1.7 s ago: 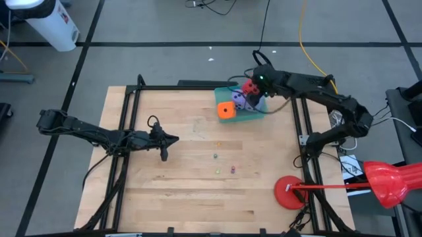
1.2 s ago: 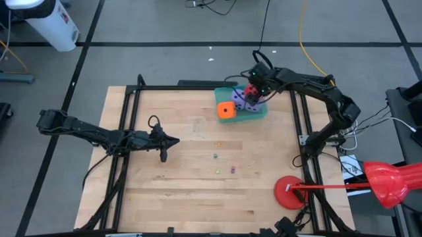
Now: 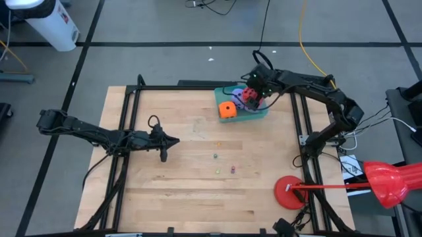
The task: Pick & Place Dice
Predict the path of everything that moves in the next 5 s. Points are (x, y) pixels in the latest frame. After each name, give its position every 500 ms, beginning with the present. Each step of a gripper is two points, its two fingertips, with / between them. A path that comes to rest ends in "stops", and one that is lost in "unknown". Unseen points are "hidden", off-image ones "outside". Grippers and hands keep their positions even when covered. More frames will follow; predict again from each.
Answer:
large red die: (251, 96) (249, 96) (247, 95) (246, 97) (244, 103) (245, 105) stops
robot's left gripper: (180, 140)/(180, 141) (180, 140)/(180, 141) (184, 130)/(184, 130) (219, 110)/(220, 110) (241, 106)/(241, 106) (245, 104)/(245, 104) (243, 103)/(244, 103) (240, 103)/(240, 103) (240, 103)/(240, 103) (245, 107)/(245, 107) (242, 103)/(242, 103)
robot's right gripper: (249, 101)/(258, 88) (249, 100)/(259, 88) (244, 103)/(252, 90) (244, 105)/(251, 91) (244, 112)/(247, 98) (242, 115)/(245, 100) (243, 112)/(246, 97) (244, 114)/(246, 99) (246, 110)/(249, 94) (246, 113)/(249, 98) (242, 117)/(241, 102)

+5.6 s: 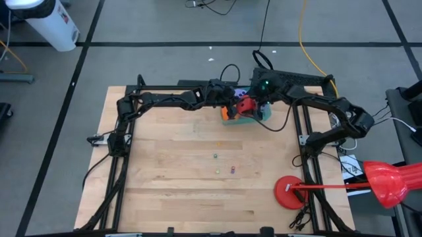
large purple die: (240, 97) (241, 97) (239, 95) (240, 95) (240, 95) (241, 93) (245, 92) stops
large purple die: (257, 103) (257, 103) hidden hidden hidden (259, 98) (262, 97) stops
robot's left gripper: (241, 101)/(241, 101) (243, 107)/(243, 107) (246, 109)/(246, 109) (246, 107)/(246, 107) (246, 110)/(246, 110) (245, 111)/(245, 111) (244, 105)/(244, 105) (234, 100)/(234, 100) (199, 109)/(199, 109) (176, 123)/(176, 123) (175, 127)/(175, 127)
robot's right gripper: (241, 111)/(241, 96) (243, 116)/(242, 101) (243, 115)/(242, 100) (242, 115)/(242, 100) (238, 115)/(239, 100) (237, 117)/(235, 101) (238, 113)/(237, 98) (240, 107)/(241, 91) (251, 113)/(251, 95) (259, 130)/(259, 113) (254, 136)/(255, 120)

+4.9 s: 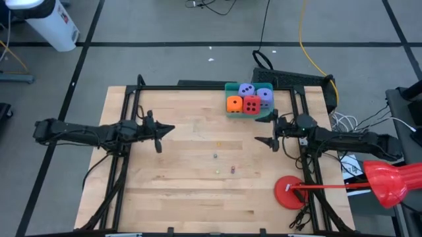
robot's left gripper: (175, 126)/(175, 126) (176, 132)/(176, 132) (176, 133)/(176, 133) (175, 130)/(175, 131) (180, 130)/(180, 130) (199, 139)/(199, 139) (215, 151)/(216, 156) (213, 152)/(214, 158) (218, 154)/(219, 160) (216, 156)/(216, 162) (213, 156)/(212, 162)
robot's right gripper: (255, 136)/(255, 120) (254, 137)/(254, 120) (258, 132)/(258, 114) (261, 125)/(261, 123) (263, 120)/(263, 120) (265, 123)/(265, 123) stops

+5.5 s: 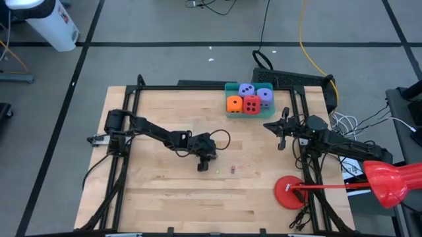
robot's left gripper: (216, 155)/(216, 160) (220, 159)/(220, 160) (224, 145)/(224, 145) (213, 124)/(213, 124) (210, 99)/(210, 99) (211, 105)/(211, 105) (219, 129)/(219, 129) (226, 144)/(226, 145) (220, 153)/(219, 159) (221, 154)/(221, 163) (221, 156)/(221, 164)

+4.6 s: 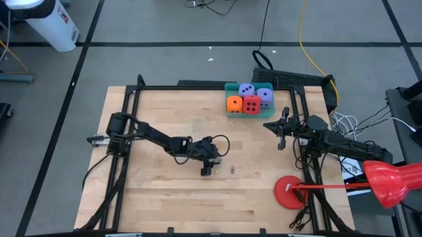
tiny teal die: (220, 160) (220, 160) (222, 159) (223, 159) (224, 159) (225, 159) (225, 159) (225, 158) (226, 157) (226, 156) (220, 146)
robot's left gripper: (221, 155)/(221, 163) (221, 156)/(221, 164) (221, 158)/(221, 161) (223, 159)/(223, 160) (225, 161)/(224, 165) (226, 153)/(224, 163) (229, 155)/(227, 164) (226, 156)/(224, 164) (225, 159)/(225, 161) (228, 158)/(228, 160) (228, 146)/(227, 149)

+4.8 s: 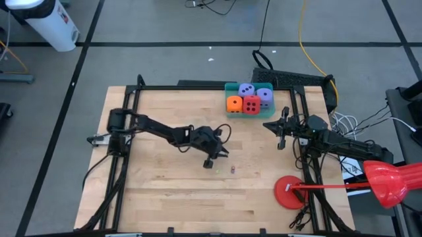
tiny teal die: (227, 155) (211, 132) (188, 122) (163, 115) (165, 123) (172, 122) (193, 105) hidden hidden hidden hidden
robot's left gripper: (229, 153)/(228, 156) (216, 129)/(215, 133) (179, 111)/(179, 114) (159, 109)/(159, 112) (169, 122)/(170, 125) (170, 122)/(170, 125) (187, 105)/(187, 107) (220, 89)/(220, 92) (235, 90)/(235, 92) stops

